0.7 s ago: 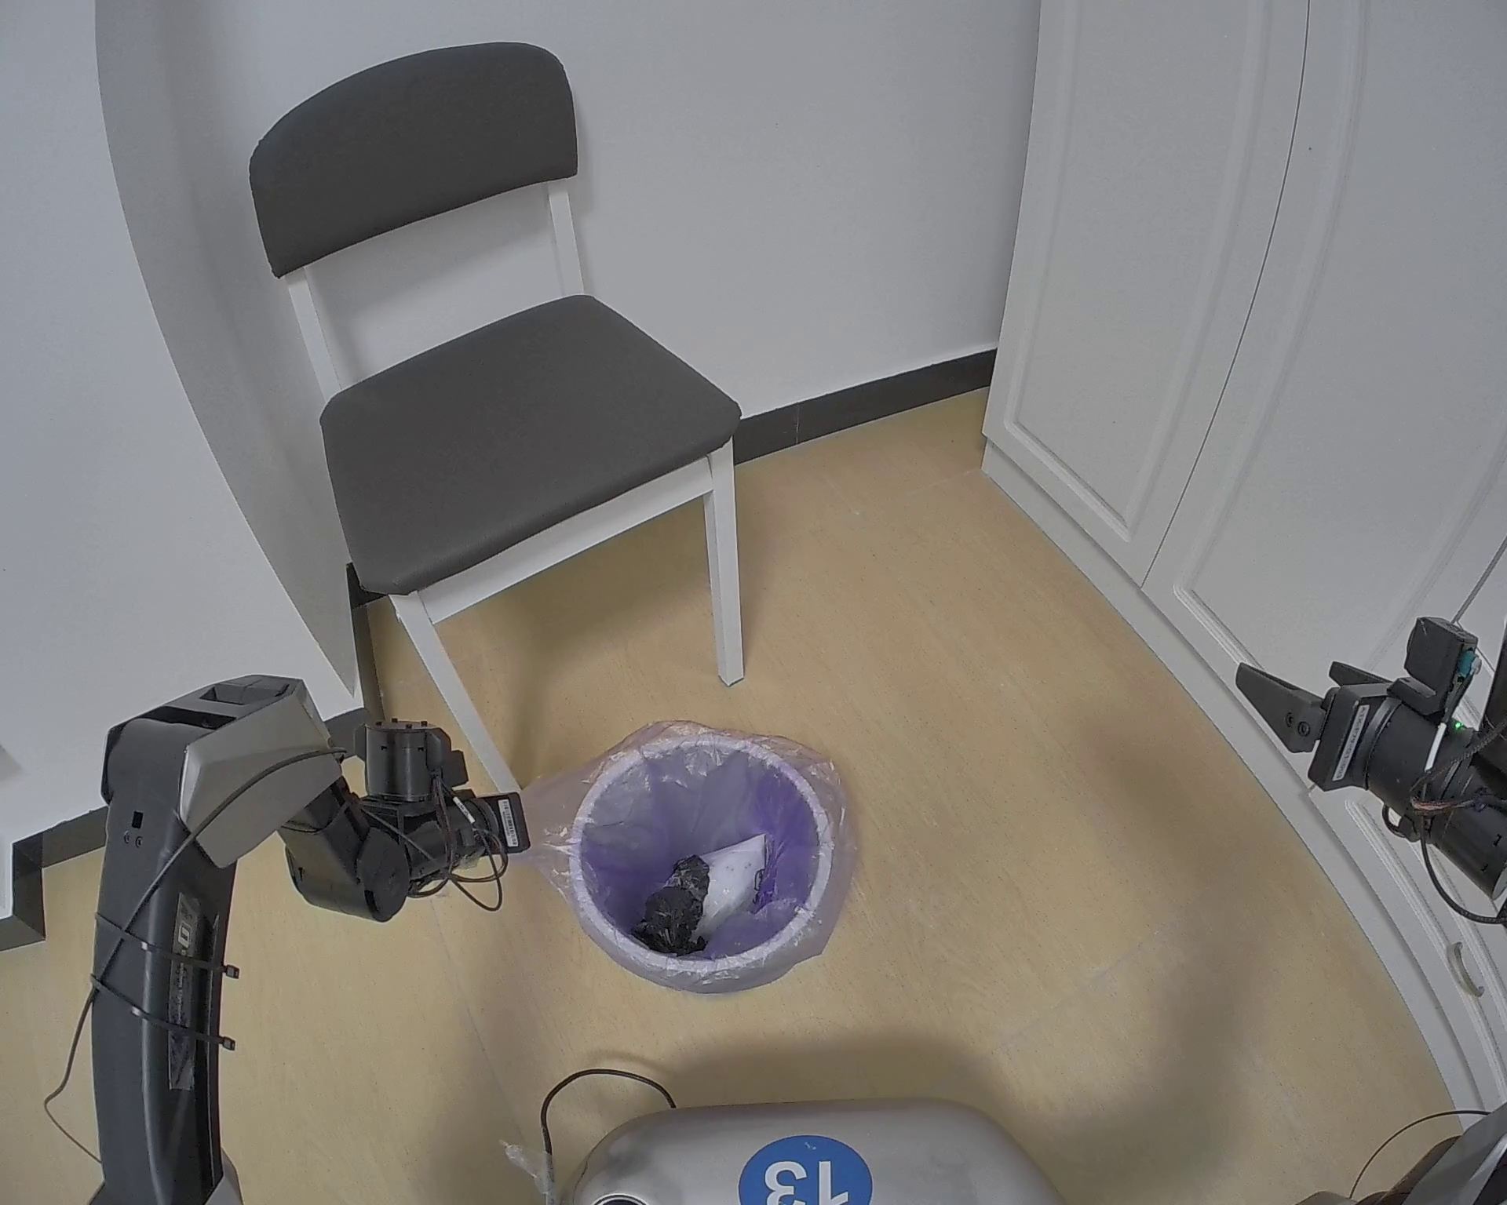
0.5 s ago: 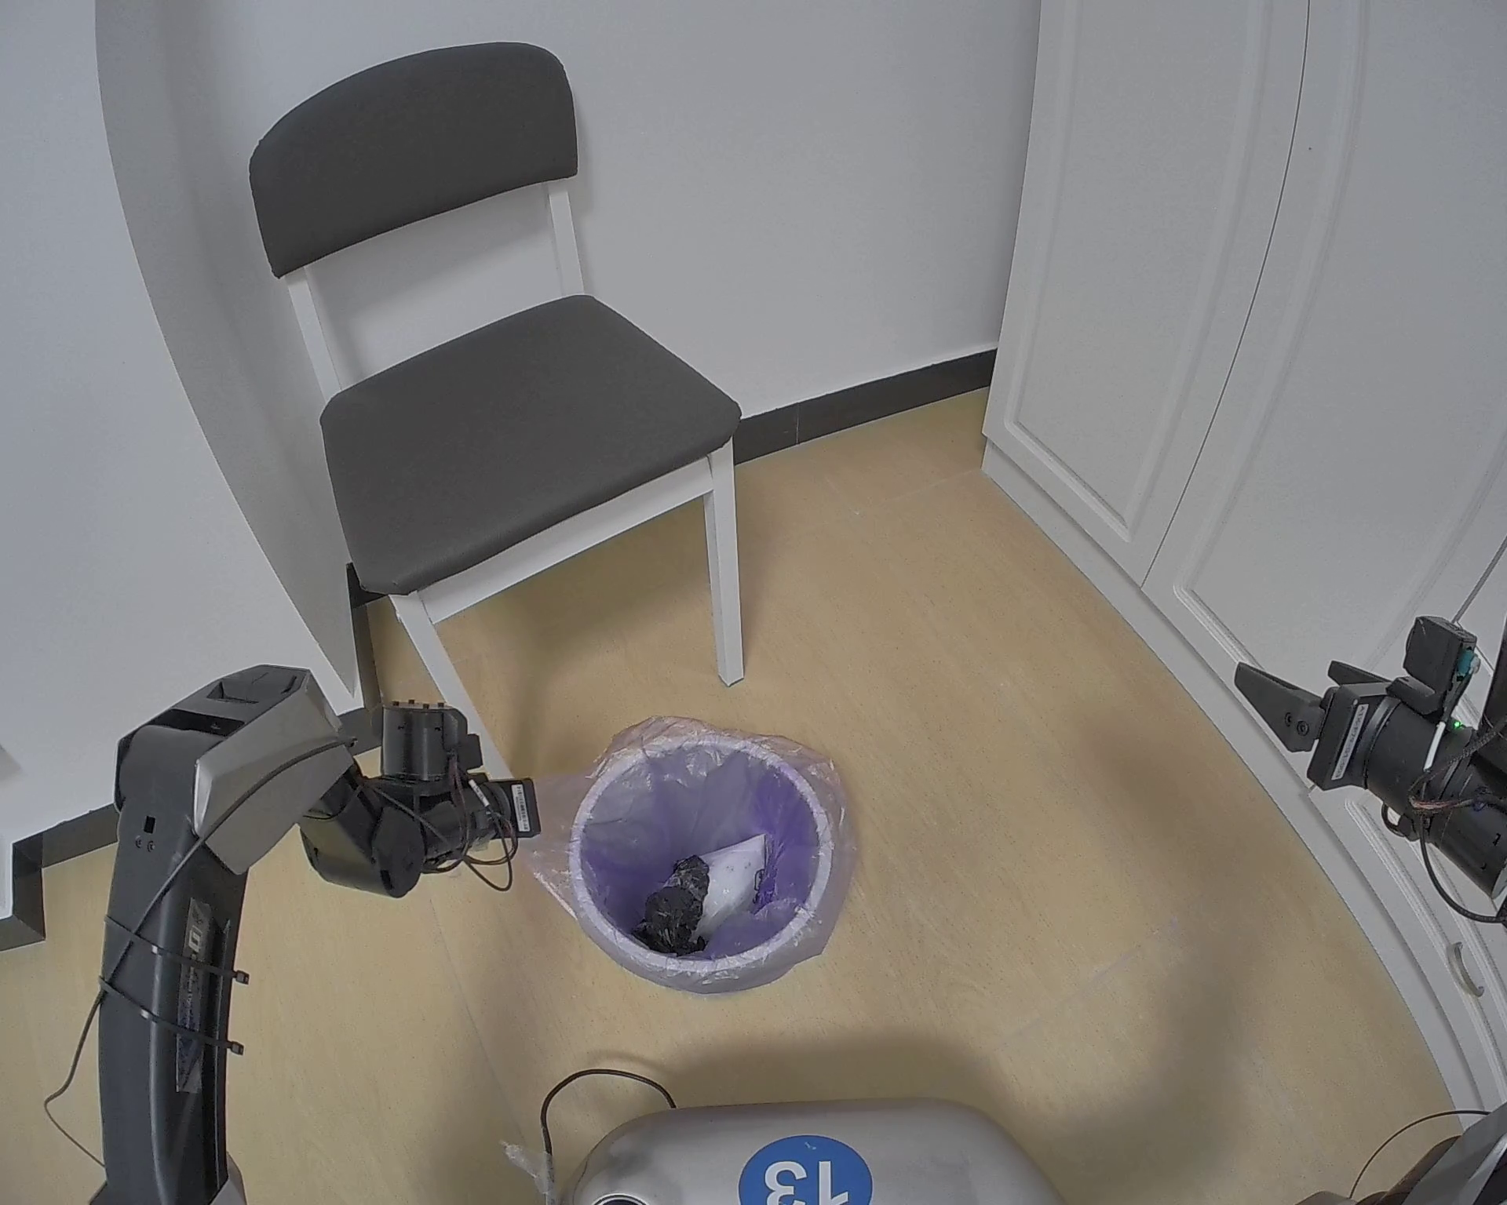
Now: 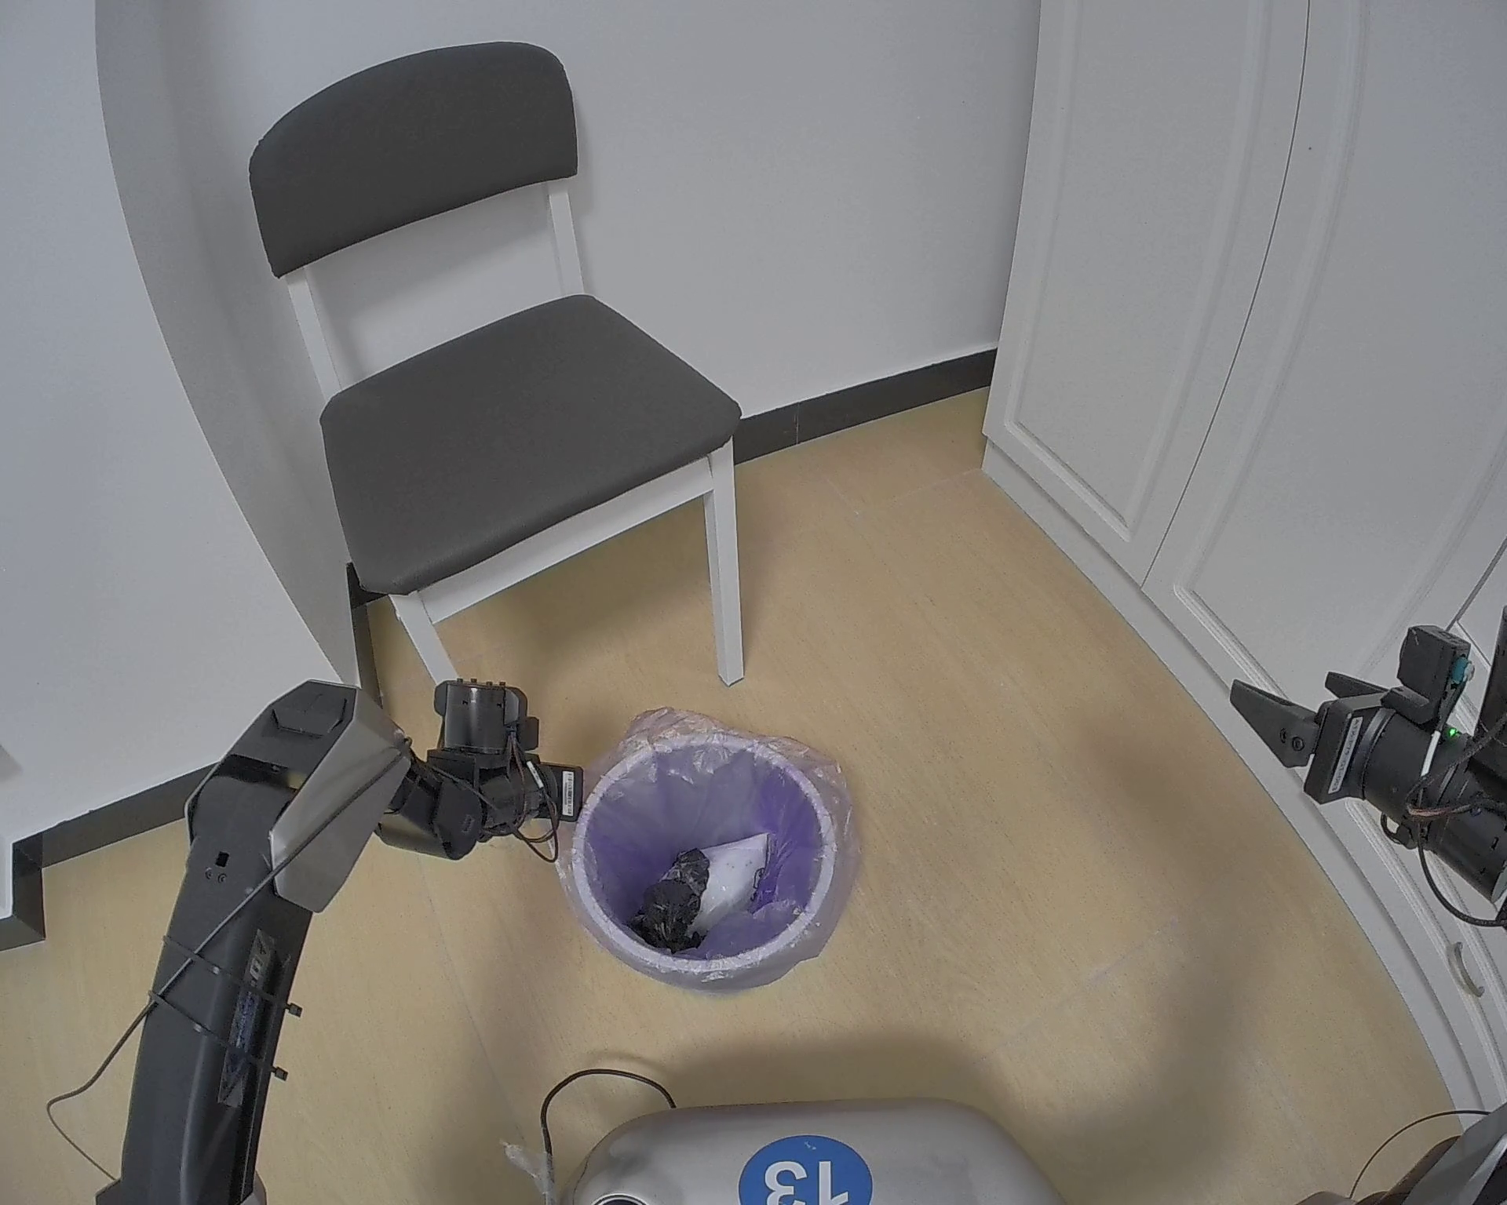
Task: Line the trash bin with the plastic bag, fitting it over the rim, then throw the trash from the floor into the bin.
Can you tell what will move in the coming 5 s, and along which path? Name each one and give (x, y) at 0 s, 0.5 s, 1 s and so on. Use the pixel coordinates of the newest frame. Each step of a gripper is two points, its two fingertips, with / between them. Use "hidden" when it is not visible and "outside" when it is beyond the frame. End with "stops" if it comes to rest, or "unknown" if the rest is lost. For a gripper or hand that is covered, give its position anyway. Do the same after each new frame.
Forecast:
robot's left gripper: (569, 781)/(574, 782) (570, 799)/(574, 799) (545, 812)/(599, 819) (471, 796)/(547, 812) (391, 771)/(469, 783) (315, 743)/(397, 752) (198, 600)/(287, 592) (53, 636)/(136, 624) (4, 1001)/(85, 1092) outside/(73, 1122) (14, 972)/(99, 1025)
robot's right gripper: (1240, 692)/(1329, 686) (1238, 702)/(1328, 695) (1236, 702)/(1326, 694) (1232, 710)/(1323, 699) (1233, 713)/(1325, 700) (1247, 667)/(1339, 661) (1337, 526)/(1425, 554) outside outside outside outside

